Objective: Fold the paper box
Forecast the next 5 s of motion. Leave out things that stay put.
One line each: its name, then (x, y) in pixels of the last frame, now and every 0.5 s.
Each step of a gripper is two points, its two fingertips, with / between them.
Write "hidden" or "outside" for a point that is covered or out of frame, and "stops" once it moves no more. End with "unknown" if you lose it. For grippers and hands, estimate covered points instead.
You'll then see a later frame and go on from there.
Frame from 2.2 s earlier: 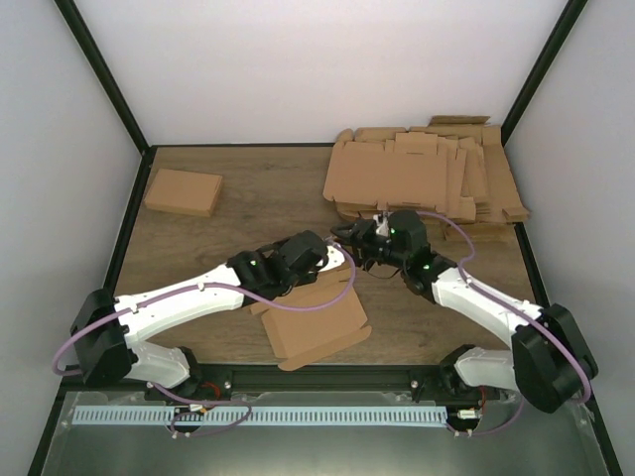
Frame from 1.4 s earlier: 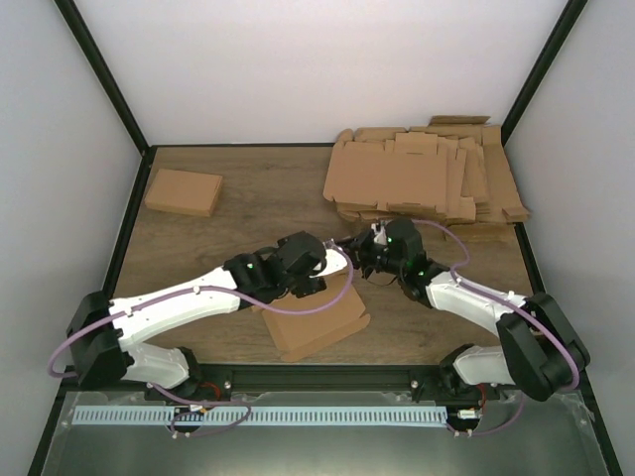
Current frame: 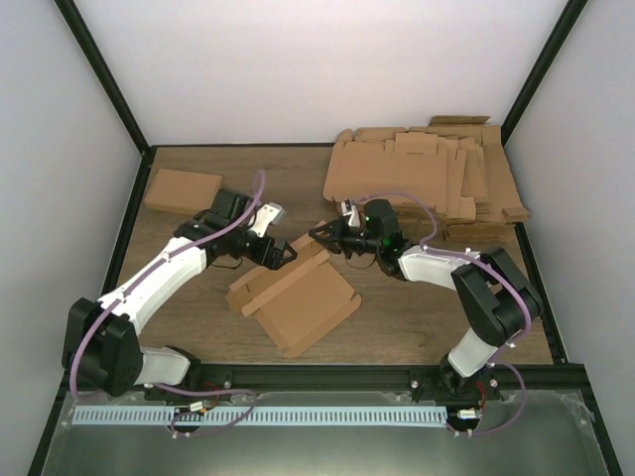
robot's left gripper: (274, 244)/(295, 255) (277, 248)/(297, 258) (270, 243)/(284, 247) (275, 247)/(285, 250) (275, 248)/(285, 250) (274, 248)/(285, 251) (274, 250)/(285, 253) (273, 256)/(284, 259) (272, 257)/(282, 259) (271, 253)/(285, 256) (279, 246)/(291, 251)
robot's right gripper: (310, 234)/(310, 234) (310, 234)/(310, 234) (310, 233)/(310, 234) (310, 235)/(311, 236) (304, 238)/(307, 241) (299, 246)/(300, 247) stops

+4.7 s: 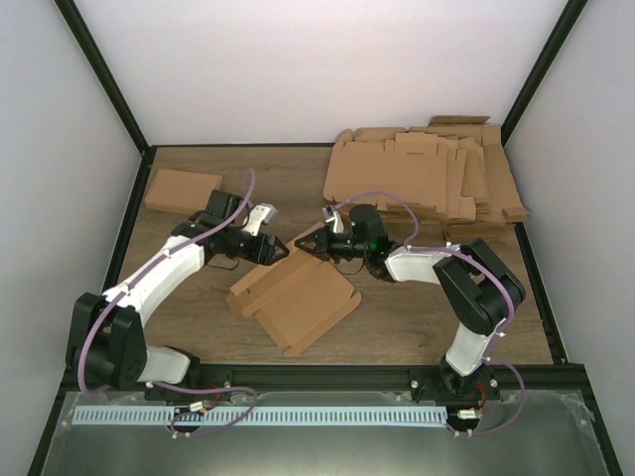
robot's left gripper: (273, 248)/(288, 253) (282, 250)/(295, 256) (284, 251)/(293, 257) stops
robot's right gripper: (296, 244)/(297, 245) (296, 244)/(297, 245) (296, 244)/(297, 245) (302, 241)/(306, 243) (320, 244)/(326, 247) (334, 239)/(343, 242) (340, 236)/(351, 239) (346, 231)/(358, 231) (347, 228)/(359, 228) stops

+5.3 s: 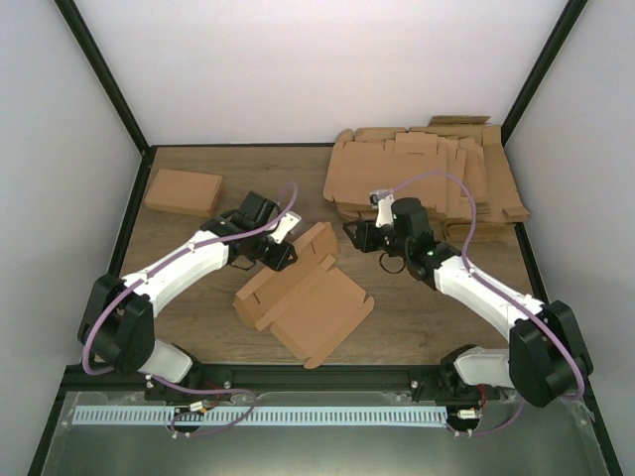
brown cardboard box with open lid: (305, 297) (305, 297) (305, 297) (306, 297) (306, 298) (306, 302) (307, 308) stops
robot's left gripper: (287, 254)/(295, 259) (288, 254)/(296, 259) (288, 255)/(296, 260) (289, 255)/(296, 260) (289, 256)/(297, 261) (292, 259)/(299, 265) (297, 264)/(305, 271) (300, 265)/(307, 273) stops
robot's right gripper: (345, 225)/(357, 224) (335, 227)/(346, 226) (337, 217)/(342, 216) (336, 221)/(336, 221) (327, 219)/(327, 219) (327, 230)/(327, 230) (331, 253)/(331, 253) (330, 253)/(331, 252) (333, 258)/(334, 258) (342, 265)/(344, 265) (344, 270)/(348, 270)

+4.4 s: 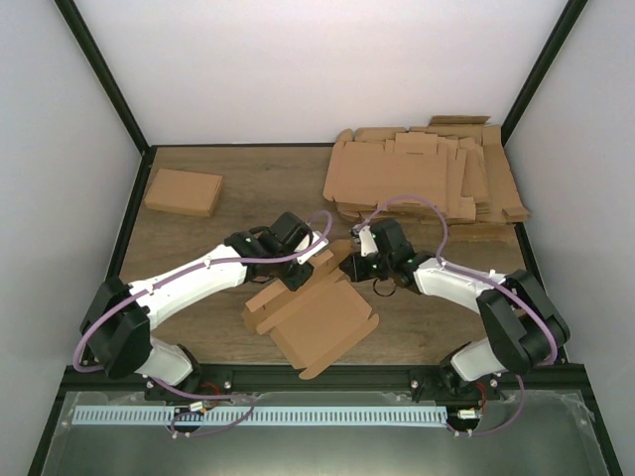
robot's right gripper: (340, 266)/(342, 266) (344, 270)/(348, 270) (343, 271)/(350, 272) (334, 274)/(339, 274) (331, 281)/(335, 280) (336, 272)/(341, 270) (363, 247)/(370, 247) (347, 235)/(352, 236) (338, 259)/(343, 260) (334, 268)/(339, 268) (338, 272)/(344, 272)

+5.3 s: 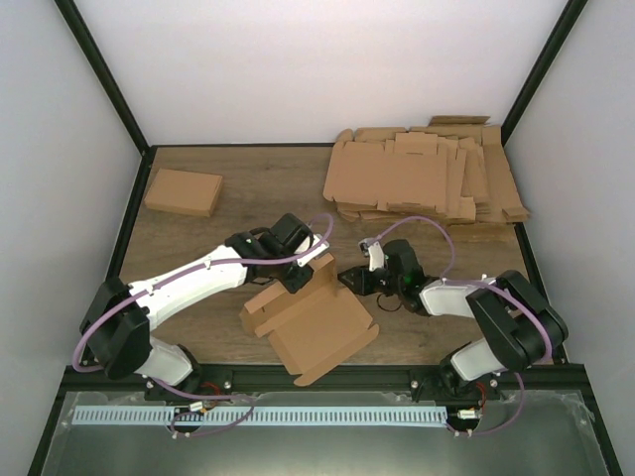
robot's left gripper: (303, 270)/(310, 278) (302, 273)/(309, 281) (302, 274)/(308, 282) (305, 274)/(312, 282) (303, 273)/(310, 280) (303, 275)/(311, 281) (302, 264)/(317, 275) (302, 258)/(322, 274) (302, 255)/(322, 272) (273, 229)/(305, 246) (270, 235)/(299, 245)
robot's right gripper: (338, 277)/(346, 275) (336, 279)/(344, 274) (328, 287)/(334, 280) (328, 280)/(334, 274) (325, 277)/(330, 271) (324, 272)/(325, 270) (325, 259)/(326, 258) (321, 264)/(327, 260) (320, 267)/(330, 260) (318, 266)/(333, 257) (319, 263)/(333, 255)

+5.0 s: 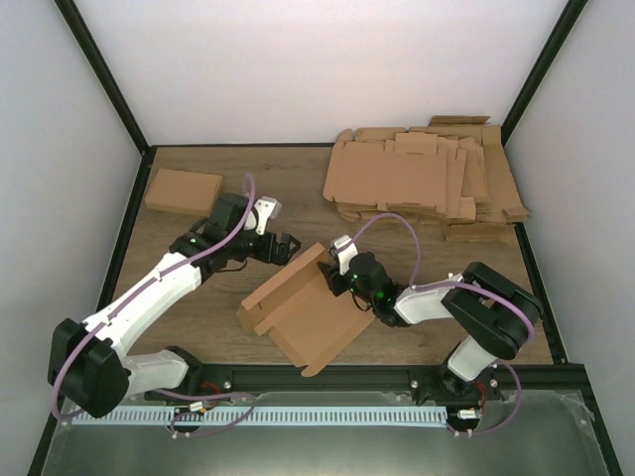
brown cardboard box with open lid: (308, 309) (307, 309) (307, 309) (313, 297) (323, 277) (334, 257) (341, 245) (343, 242) (342, 230) (337, 221) (326, 237)
robot's left gripper: (270, 236)/(300, 245) (282, 248)/(305, 254) (289, 255)/(310, 260) (271, 233)/(299, 241) (242, 206)/(276, 216) (249, 215)/(280, 222) (261, 261)/(281, 255) (292, 265)/(305, 260) (305, 264)/(306, 263) (297, 247)/(297, 247) (279, 249)/(279, 249)
robot's right gripper: (319, 263)/(333, 255) (322, 257)/(328, 253) (323, 256)/(325, 254) (325, 252)/(327, 251) (346, 237)/(347, 237) (383, 243)/(385, 244) (389, 245)/(391, 246) (390, 243)/(392, 244) (388, 241)/(393, 246) (353, 239)/(384, 247) (342, 255)/(372, 249)

